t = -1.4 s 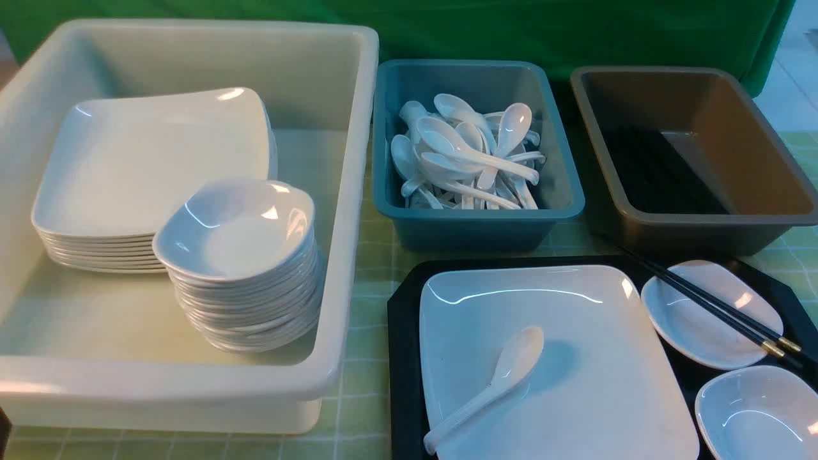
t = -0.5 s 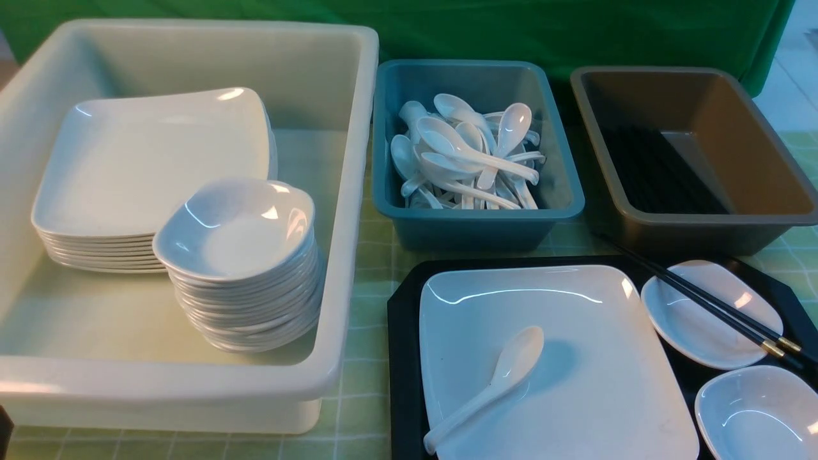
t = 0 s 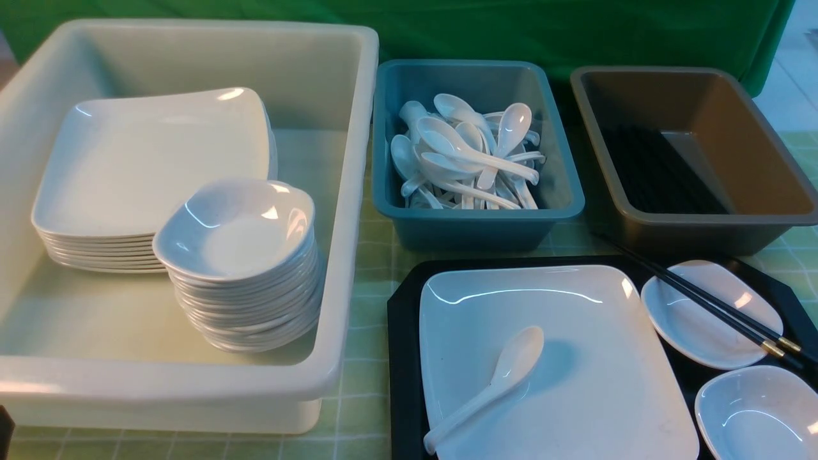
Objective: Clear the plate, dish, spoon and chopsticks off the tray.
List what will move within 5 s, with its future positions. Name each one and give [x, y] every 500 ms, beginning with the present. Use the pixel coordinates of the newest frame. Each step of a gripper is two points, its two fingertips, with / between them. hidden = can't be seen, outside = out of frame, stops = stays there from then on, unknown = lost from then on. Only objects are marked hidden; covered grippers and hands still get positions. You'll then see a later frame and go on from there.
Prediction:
black chopsticks: [709, 303] [709, 303] [709, 303] [709, 303] [709, 303] [710, 304] [714, 309] [701, 276] [706, 133] [679, 125] [667, 176]
small white dish: [764, 420] [764, 420] [764, 420] [764, 420] [764, 420] [764, 423] [764, 438] stops
robot's right gripper: outside outside outside outside [760, 349]/[765, 348] [719, 323]/[749, 303] [714, 334]/[733, 319] [725, 334]/[731, 327] [716, 96]/[728, 91] [665, 162]/[694, 160] [783, 157]/[786, 156]

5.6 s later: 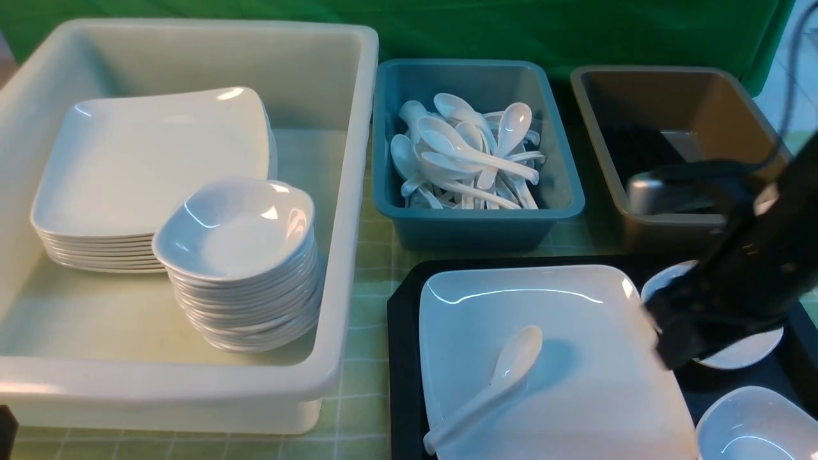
small white dish: [764, 442] [764, 442] [764, 442] [766, 441] [767, 441] [767, 442] [767, 442] [767, 443] [767, 446] [786, 436] [763, 309]
robot's right gripper: [665, 356]/[692, 350] [483, 385]/[538, 384] [698, 372]/[704, 368] [774, 388]/[799, 368] [770, 429]/[784, 409] [804, 426]/[804, 426] [803, 414]/[817, 393] [775, 417]/[790, 386] [798, 428]/[804, 414] outside outside

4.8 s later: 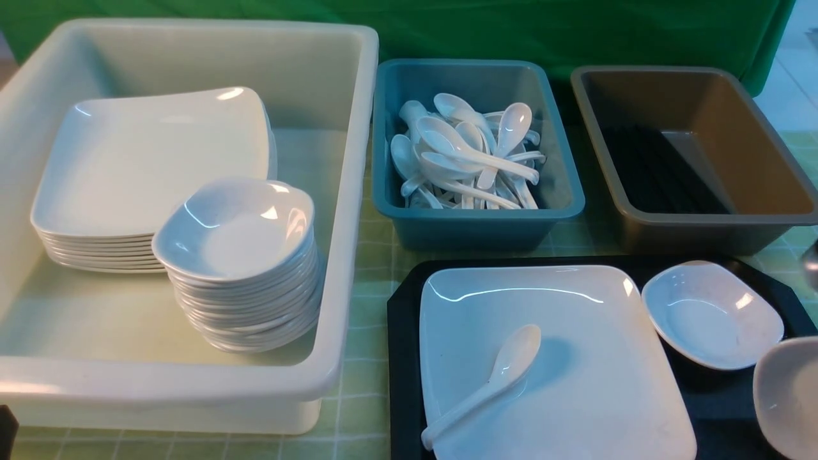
small white dish: [817, 401] [681, 171] [268, 181] [239, 176] [245, 206] [229, 222] stops
small white dish: [712, 314] [712, 314] [712, 314] [712, 314] [712, 314] [712, 314] [712, 314] [712, 314] [712, 314] [714, 315] [732, 233]
robot's right gripper: outside [769, 173]/[772, 172] [358, 176]/[360, 176] [312, 170]/[315, 170] [296, 188]/[317, 189] [395, 46]/[420, 38] [813, 265]/[813, 265] [773, 372]/[807, 388] [756, 335]/[792, 358] [752, 347]/[772, 363] [800, 313]/[803, 315]

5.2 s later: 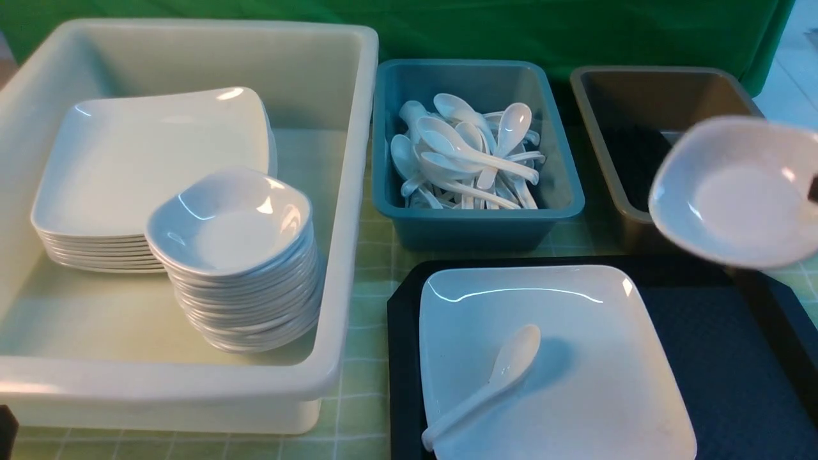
small white dish: [741, 192] [486, 194] [231, 195] [229, 208] [226, 217] stops
white soup spoon: [487, 386] [487, 386] [487, 386] [487, 386] [487, 386] [487, 386] [487, 386] [487, 386] [487, 386] [486, 386] [480, 340]
robot's left gripper: outside/[5, 407] outside/[5, 407] outside/[5, 407] outside/[5, 407] outside/[5, 407] outside [67, 185]/[67, 185] [401, 347]/[403, 348] [489, 383]/[526, 408] [485, 388]/[515, 412] [486, 347]/[494, 352]
robot's right gripper: [817, 184]/outside [385, 140]/[387, 141] [274, 167]/[285, 168] [327, 170]/[358, 158] [598, 108]/[599, 106] outside outside outside stops

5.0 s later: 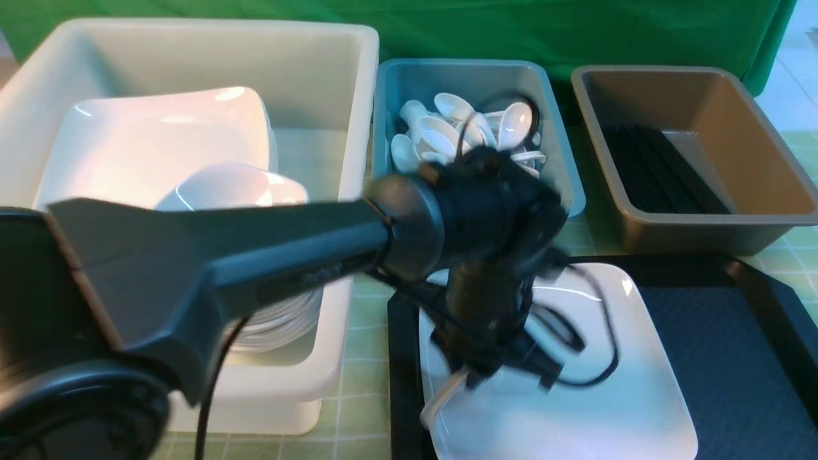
white soup spoon: [477, 362] [519, 84] [503, 119] [496, 135] stops
white square plate: [553, 368] [553, 368] [553, 368] [553, 368] [553, 368] [553, 368] [557, 365] [570, 357] [587, 355] [604, 356] [626, 363]
robot's left gripper: [479, 360]/[487, 365] [515, 76]/[524, 77] [473, 105]/[525, 107] [530, 27]/[532, 27] outside outside/[515, 459] outside [494, 447]/[539, 421] [485, 420]/[535, 409] [508, 407]/[552, 394] [533, 424]/[541, 421]

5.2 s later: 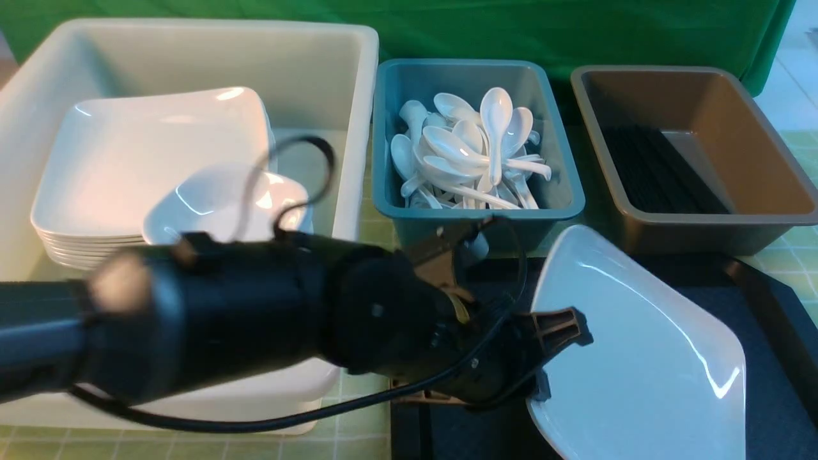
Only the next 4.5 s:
white square plate: [636, 367] [575, 209] [232, 102] [107, 93] [135, 135] [144, 144] [158, 160] stops
robot's left gripper: [547, 383]/[550, 382] [465, 222]/[468, 220] outside [0, 144]/[2, 141] [37, 177]/[38, 174] [33, 191]/[47, 177] outside [13, 119]/[13, 119] [86, 162]/[86, 162] [88, 193]/[88, 193]

